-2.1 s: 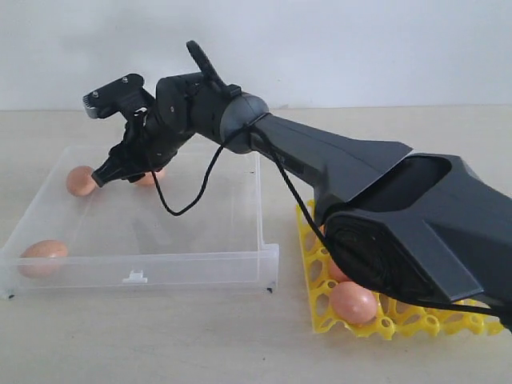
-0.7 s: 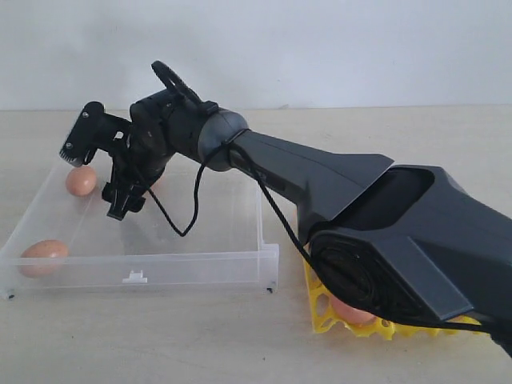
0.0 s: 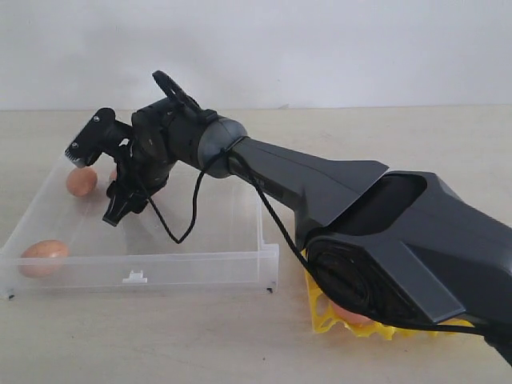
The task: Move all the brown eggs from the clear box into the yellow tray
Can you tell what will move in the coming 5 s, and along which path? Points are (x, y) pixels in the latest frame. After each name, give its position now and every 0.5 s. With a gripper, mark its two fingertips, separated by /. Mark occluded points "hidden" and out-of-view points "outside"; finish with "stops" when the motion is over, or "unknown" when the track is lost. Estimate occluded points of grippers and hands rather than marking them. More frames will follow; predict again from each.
brown egg: (126, 176) (127, 179) (123, 173) (120, 167) (90, 37) hidden hidden hidden (55, 38) (127, 114) (262, 154)
robot's right gripper: (127, 204)/(147, 175) (101, 181)/(143, 160) (104, 182)/(144, 175) (81, 149)/(124, 137) (68, 78)/(115, 64) outside outside outside/(24, 35) (41, 53)/(71, 30) (114, 130)/(132, 109) (257, 148)/(290, 117)

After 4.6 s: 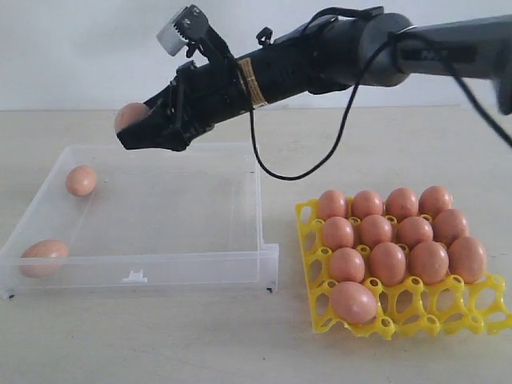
brown egg: (134, 119) (294, 162) (394, 229) (399, 297) (387, 292) (408, 227) hidden hidden hidden hidden (415, 197)
robot's right gripper: (121, 137)/(139, 112) (295, 155)/(333, 127) (357, 258)/(401, 227) (385, 298)/(433, 273) (365, 327)/(409, 305) (328, 239)/(375, 239) outside outside outside (428, 46)/(445, 62) (404, 213)/(428, 202)

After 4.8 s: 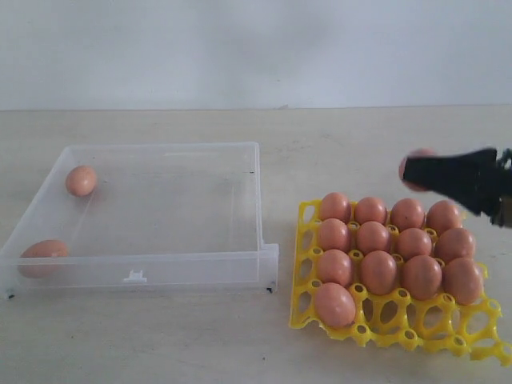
brown egg: (420, 170) (408, 238) (395, 306) (363, 280) (370, 286) (373, 308) (377, 311) stops
robot's right gripper: (408, 168)/(428, 173) (372, 279)/(405, 250) (373, 322)/(412, 295) (340, 286)/(382, 279) (347, 286)/(391, 288) (349, 304)/(393, 307) (356, 305)/(403, 311) (361, 299)/(410, 306) (297, 179)/(305, 179) (136, 150)/(137, 150) (89, 203)/(109, 193)

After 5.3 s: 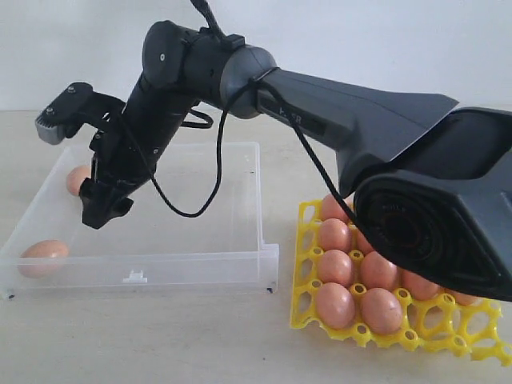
brown egg: (81, 181) hidden hidden hidden hidden (60, 201) (62, 194) (67, 194) (73, 194) (87, 191) (93, 188)
brown egg: (43, 258) (43, 259) (40, 261) (38, 263) (33, 279) (33, 279) (33, 279) (39, 278) (45, 277) (55, 274) (54, 273)
clear plastic box: (146, 218) (146, 218) (143, 219) (139, 220) (136, 230) (136, 230) (136, 230) (141, 230) (146, 230) (152, 229) (152, 229)
robot's right gripper: (89, 222)/(112, 185) (56, 254)/(39, 205) (58, 266)/(45, 218) (48, 264)/(40, 216) (63, 285)/(59, 240) (54, 187)/(86, 155) (57, 157)/(95, 156) (210, 194)/(211, 193) (225, 174)/(226, 174) (257, 199)/(257, 198) (162, 171)/(163, 170)

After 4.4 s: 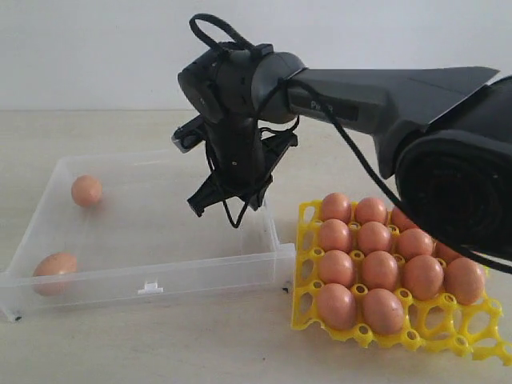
brown egg: (86, 191) (92, 188) (98, 185) (101, 183) (99, 181) (98, 179) (93, 177) (93, 180) (94, 180) (88, 176) (87, 177)
brown egg: (55, 274) (54, 273) (52, 272) (52, 271) (53, 265) (55, 260) (58, 255) stops
clear plastic box: (152, 229) (152, 229) (152, 229) (152, 228) (151, 224) (150, 220) (150, 218) stops
robot's right gripper: (256, 203)/(257, 202) (182, 166)/(183, 165) (98, 142)/(147, 148) (72, 144)/(117, 160) (80, 177)/(117, 156) (91, 198)/(120, 169) (99, 187)/(115, 170) (86, 188)/(118, 155) (72, 179)/(108, 162) (91, 199)/(91, 198) (171, 222)/(171, 222)

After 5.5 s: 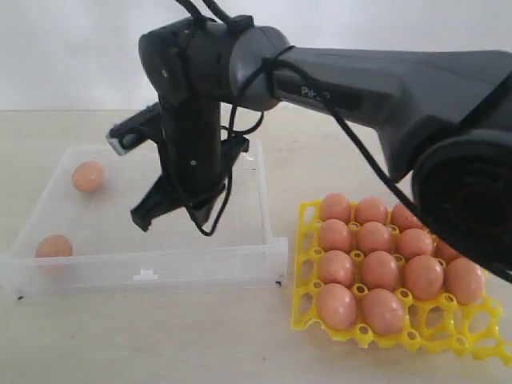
brown egg: (383, 311) (431, 319) (450, 322) stops
brown egg: (87, 177) (145, 184) (170, 186) (169, 186) hidden hidden (164, 183) (142, 171) (304, 76) (411, 137) hidden
brown egg: (54, 254) (91, 266) (113, 270) (106, 269) (96, 267) (101, 262) (106, 257) (104, 257) (100, 258) (107, 257) (106, 257)
clear plastic box: (149, 215) (185, 233) (199, 241) (199, 241) (199, 241) (199, 239) stops
yellow egg tray: (392, 278) (421, 282) (432, 283) stops
robot's right gripper: (196, 218)/(197, 218) (298, 280)/(298, 280) (236, 229)/(241, 223) (148, 183)/(187, 158) (160, 215)/(164, 175) (149, 206)/(158, 167) (170, 200)/(182, 175) (138, 179)/(160, 157) (258, 79)/(295, 80) (477, 157)/(506, 174) (495, 197)/outside

